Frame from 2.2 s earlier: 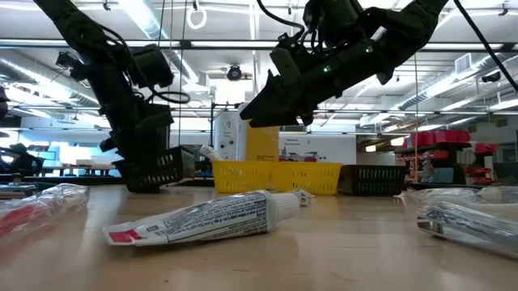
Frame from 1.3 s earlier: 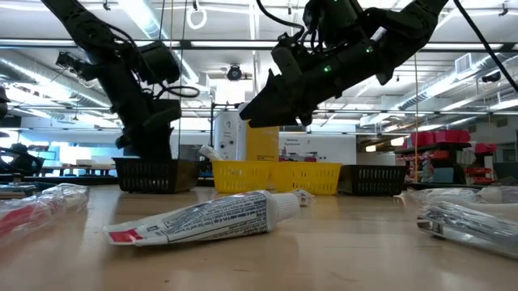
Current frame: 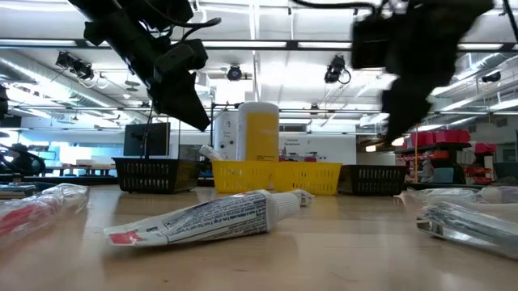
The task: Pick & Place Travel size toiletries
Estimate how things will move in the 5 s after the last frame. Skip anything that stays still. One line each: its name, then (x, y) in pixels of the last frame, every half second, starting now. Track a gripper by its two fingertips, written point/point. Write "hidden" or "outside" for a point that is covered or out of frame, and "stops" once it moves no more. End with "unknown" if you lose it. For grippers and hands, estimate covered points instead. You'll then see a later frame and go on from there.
plastic-wrapped white toothbrush: (465, 202) (468, 202) (471, 201) (470, 202) (347, 71) (289, 39) (253, 37) (239, 55) (229, 78) (224, 91) (225, 90)
robot's left gripper: (205, 129)/(208, 125) (212, 123)/(215, 119) (212, 123)/(215, 119) (212, 123)/(215, 119) (231, 101)/(234, 95) (251, 65)/(253, 55) (249, 69)/(251, 60) (252, 62)/(253, 56) (242, 83)/(244, 80) (225, 114)/(227, 111) (222, 110)/(224, 108)
robot's right gripper: (396, 129)/(391, 143) outside outside/(515, 217) (511, 217)/(508, 218) (329, 60)/(329, 61) (281, 35)/(281, 36) (243, 35)/(244, 36) (242, 33)/(243, 35) (238, 58)/(240, 61) (270, 113)/(276, 118) (275, 115)/(283, 117)

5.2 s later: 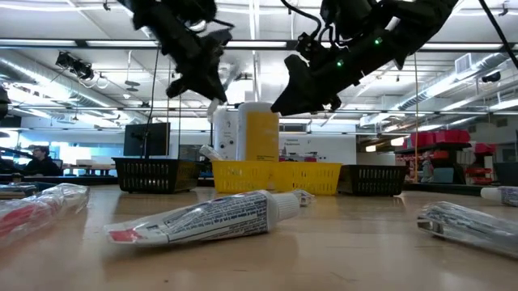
plastic-wrapped white toothbrush: (226, 90) (237, 127) (234, 119) (225, 135) (228, 151) (229, 159) (228, 162) (229, 164) stops
robot's left gripper: (224, 104)/(225, 103) (230, 147)/(232, 147) (231, 121)/(233, 119) (211, 136)/(214, 134) (219, 143)/(223, 142) (219, 155)/(222, 154) (225, 155)/(228, 154) (225, 154)/(228, 153) (215, 148)/(221, 146) (202, 90)/(202, 88) (200, 92)/(199, 88)
robot's right gripper: (272, 110)/(281, 113) (276, 117)/(284, 119) (275, 117)/(283, 120) (274, 116)/(282, 119) (274, 116)/(282, 119) (277, 121)/(284, 123) (277, 121)/(284, 123) (277, 122)/(284, 125) (278, 126)/(284, 130) (283, 133)/(292, 139) (294, 137)/(300, 143)

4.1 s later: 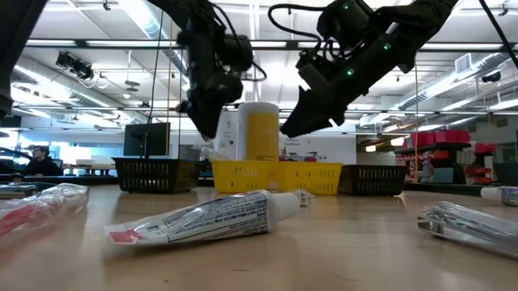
small white-capped toothpaste tube: (512, 196) (512, 196) (512, 196) (512, 196) (511, 196) (510, 196) (498, 194) (423, 167) (344, 136) (311, 139) (312, 164)
robot's left gripper: (207, 140)/(212, 137) (203, 83)/(201, 80) (202, 92)/(201, 87) (197, 105)/(196, 101) (197, 104)/(197, 100) (199, 102)/(198, 98) (201, 99)/(200, 95) (201, 99)/(200, 95) (202, 99)/(201, 95) (205, 94)/(205, 91) (209, 87)/(210, 82)
robot's right gripper: (283, 132)/(288, 135) (283, 132)/(292, 139) (308, 142)/(314, 148) (453, 157)/(462, 158) outside (504, 208)/(516, 206) (500, 207)/(507, 206) (437, 190)/(444, 193) (298, 70)/(302, 77) (297, 134)/(302, 137) (302, 155)/(310, 160)

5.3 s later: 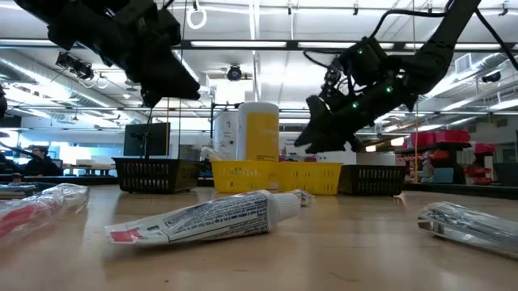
blue disposable razor: (39, 192) (39, 192) (39, 192) (39, 192) (41, 192) (44, 192) (57, 188) (151, 141) (237, 98) (247, 96) (257, 94)
robot's left gripper: (200, 97)/(199, 89) (179, 88)/(179, 76) (110, 116)/(111, 107) (69, 153)/(77, 151) (53, 184)/(62, 186) (54, 192)/(64, 194) (60, 199)/(63, 199) (167, 143)/(168, 141) (247, 100)/(248, 98) (261, 96)/(262, 93) (267, 94)/(268, 92)
robot's right gripper: (294, 145)/(305, 151) (273, 99)/(278, 113) (273, 99)/(277, 111) (274, 103)/(278, 115) (275, 107)/(279, 119) (276, 109)/(280, 121) (276, 111)/(280, 121) (278, 99)/(275, 104) (279, 83)/(275, 93) (276, 66)/(272, 78) (274, 68)/(272, 76)

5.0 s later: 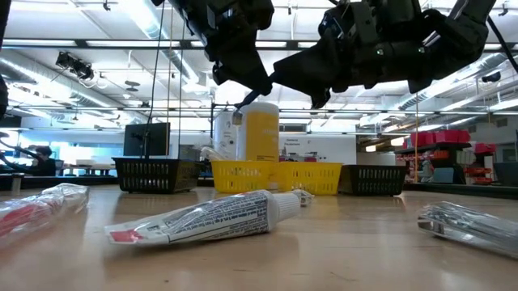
blue disposable razor: (257, 94) (257, 93) (261, 100) (268, 112) (286, 122) (354, 124) (356, 153) hidden hidden hidden hidden
robot's left gripper: (267, 94)/(268, 92) (270, 91)/(271, 89) (270, 92)/(271, 89) (269, 94)/(271, 90) (228, 90)/(231, 89) (175, 75)/(177, 72) (183, 79)/(184, 74) (183, 85)/(184, 80) (183, 85)/(184, 80) (184, 89)/(185, 85) (193, 81)/(194, 76)
robot's right gripper: (274, 68)/(272, 76) (274, 73)/(272, 77) (274, 75)/(273, 77) (277, 92)/(276, 94) (291, 105)/(291, 107) (354, 112)/(356, 112) (359, 149)/(361, 149) (357, 158)/(362, 158) (342, 130)/(350, 134) (356, 84)/(348, 99) (337, 95)/(329, 110)

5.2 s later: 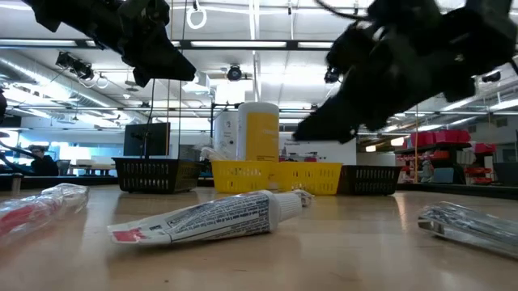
plastic-wrapped nail clipper: (285, 198) (282, 198) (267, 184) (236, 139) (229, 114) (231, 109) (230, 102) (230, 103) (210, 120) (167, 141) (159, 154)
robot's left gripper: (194, 78)/(195, 73) (194, 79)/(195, 74) (194, 79)/(195, 74) (194, 85)/(195, 79) (206, 118)/(208, 108) (218, 106)/(223, 91) (220, 103)/(223, 93) (220, 100)/(221, 97) (201, 115)/(202, 113) (160, 132)/(162, 131) (152, 155)/(156, 155)
robot's right gripper: (300, 130)/(294, 138) (294, 202)/(290, 201) (295, 204)/(293, 203) (244, 137)/(245, 139) (245, 125)/(247, 124) (244, 116)/(246, 114) (242, 110)/(244, 108) (241, 111)/(244, 107) (254, 121)/(262, 115) (258, 128)/(265, 122) (258, 129)/(265, 124)

